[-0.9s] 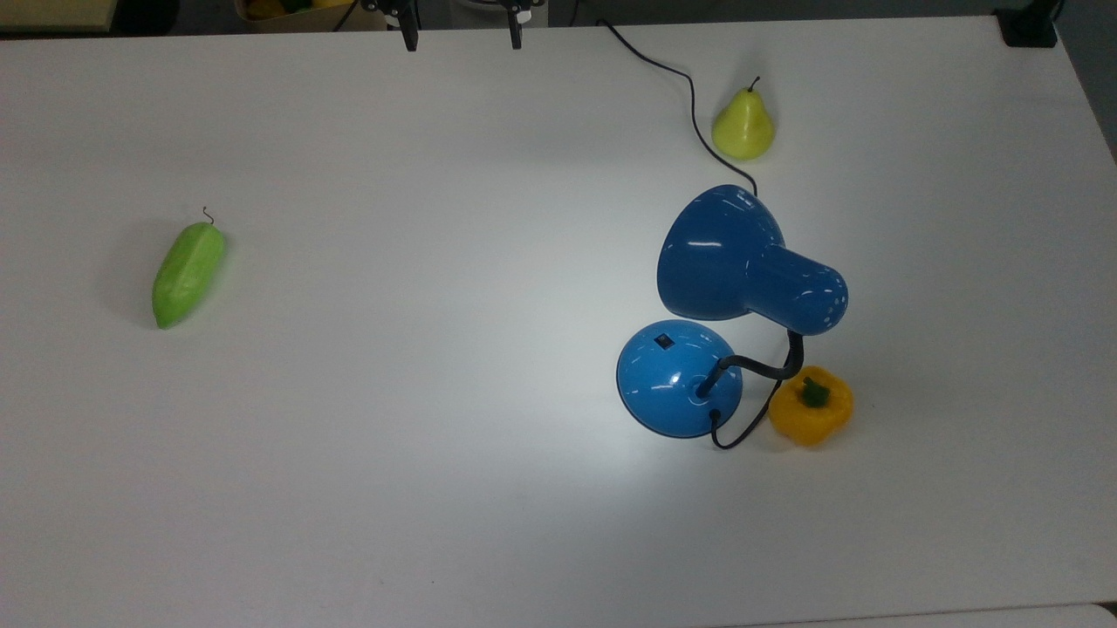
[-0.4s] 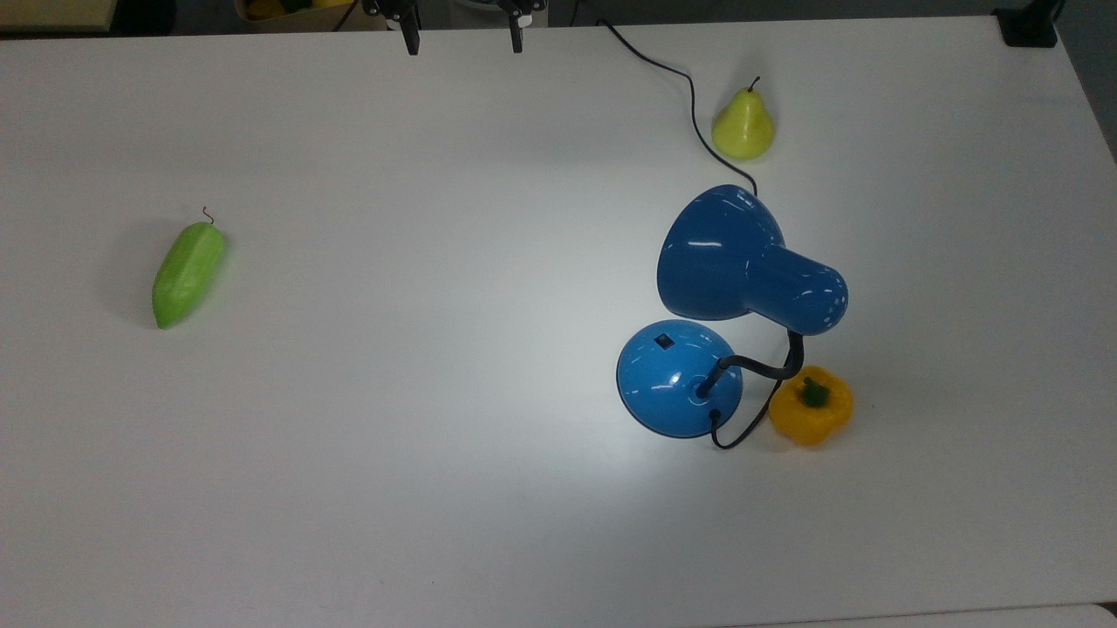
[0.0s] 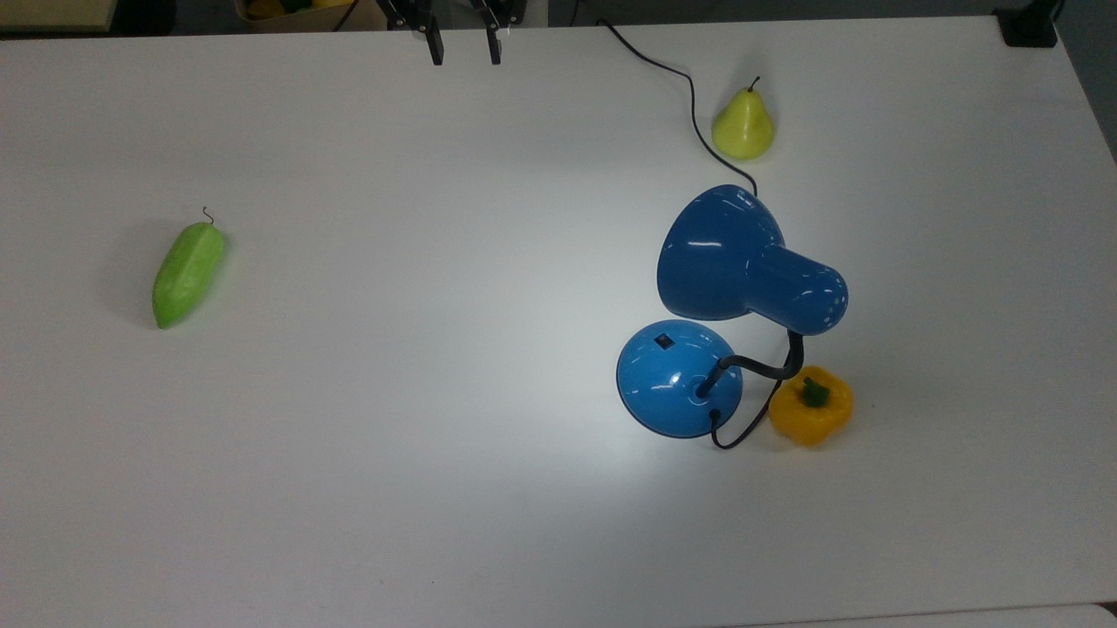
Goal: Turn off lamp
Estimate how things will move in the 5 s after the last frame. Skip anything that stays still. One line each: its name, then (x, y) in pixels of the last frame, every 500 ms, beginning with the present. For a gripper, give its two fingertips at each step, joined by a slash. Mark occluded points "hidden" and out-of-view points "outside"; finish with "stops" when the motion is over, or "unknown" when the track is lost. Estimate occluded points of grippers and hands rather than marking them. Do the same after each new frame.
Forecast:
gripper: (439, 62)/(493, 62) (464, 65)/(465, 65) (475, 76)/(476, 76) (513, 111)/(514, 111) (565, 184)/(566, 183) (596, 250)/(596, 250) (637, 298)/(637, 298) (660, 328)/(661, 328) (667, 339)/(668, 339) stops

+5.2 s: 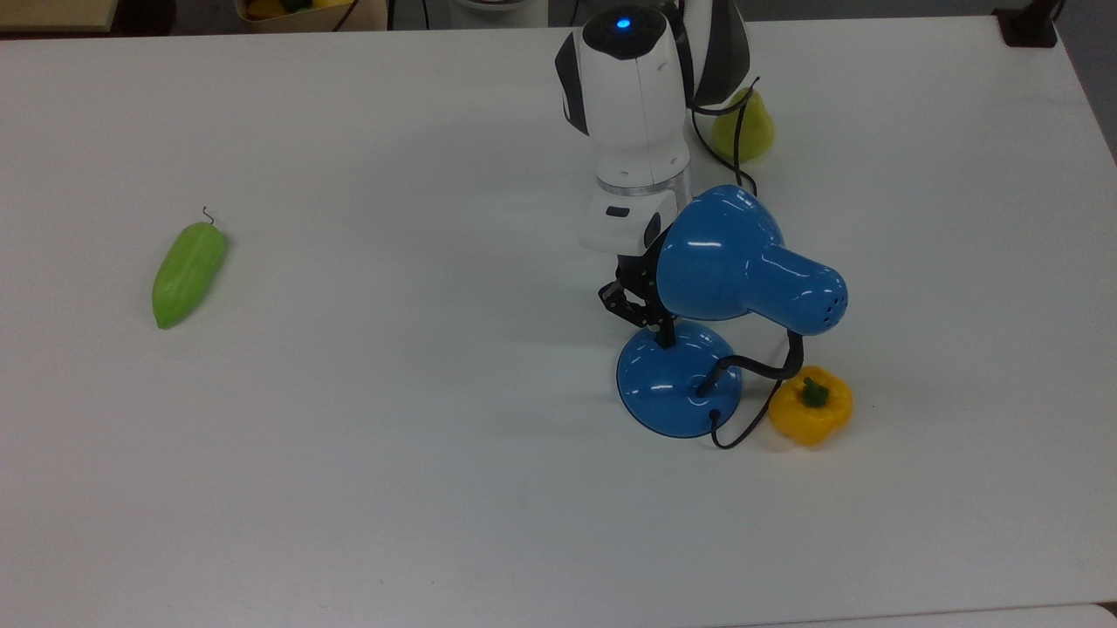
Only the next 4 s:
gripper: (667, 340)/(668, 339) (664, 339)/(664, 339) (645, 335)/(646, 335) (632, 316)/(632, 316) (620, 260)/(630, 256) (579, 174)/(634, 155) (518, 84)/(604, 80) (427, 8)/(519, 15) (382, 7)/(476, 13)

